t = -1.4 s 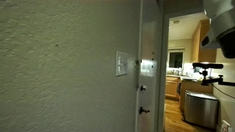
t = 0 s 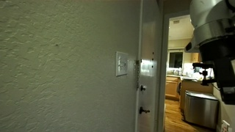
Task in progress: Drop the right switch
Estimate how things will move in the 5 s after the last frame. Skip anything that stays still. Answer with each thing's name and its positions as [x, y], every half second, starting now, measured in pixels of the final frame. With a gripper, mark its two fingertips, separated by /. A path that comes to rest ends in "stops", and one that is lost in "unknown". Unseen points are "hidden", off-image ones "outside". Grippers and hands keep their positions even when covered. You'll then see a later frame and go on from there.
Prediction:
gripper: [228, 102]/[232, 105] [187, 91]/[184, 94] [172, 85]/[165, 87] [171, 84]/[165, 87] [161, 80]/[154, 82] [149, 73]/[142, 75] [141, 66]/[134, 67] [135, 63]/[130, 63] [131, 60]/[130, 60] [128, 62]/[127, 62] [127, 63]/[127, 63]

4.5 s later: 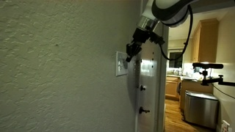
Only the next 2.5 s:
gripper: [128, 62]/[127, 62] [127, 63]/[127, 63] [129, 68]/[128, 68] [132, 72]/[130, 72] [148, 83]/[144, 85] [159, 87]/[154, 91]

